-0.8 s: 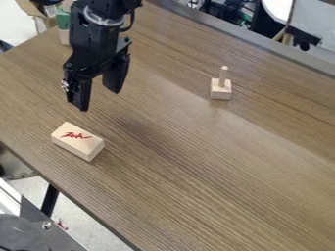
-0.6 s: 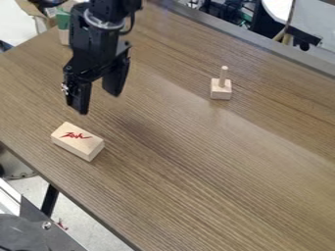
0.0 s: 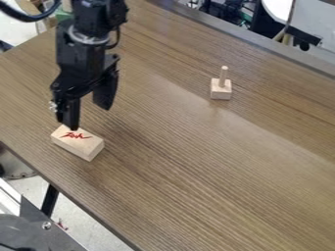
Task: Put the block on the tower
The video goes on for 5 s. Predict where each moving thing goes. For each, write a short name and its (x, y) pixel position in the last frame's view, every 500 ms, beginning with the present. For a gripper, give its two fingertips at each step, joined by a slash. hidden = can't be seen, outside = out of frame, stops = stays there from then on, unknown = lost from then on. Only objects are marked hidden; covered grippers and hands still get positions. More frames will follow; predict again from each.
wooden block with red lettering: (77, 141) (77, 141) (80, 136) (80, 136) (82, 103) (86, 61) (90, 19) (85, 2) (79, 3) stops
black robot gripper: (71, 128)/(104, 108) (66, 146)/(95, 121) (69, 147)/(92, 125) (69, 150)/(89, 129) (72, 115)/(91, 97) (76, 71)/(94, 57) (81, 27)/(97, 16) outside outside outside outside

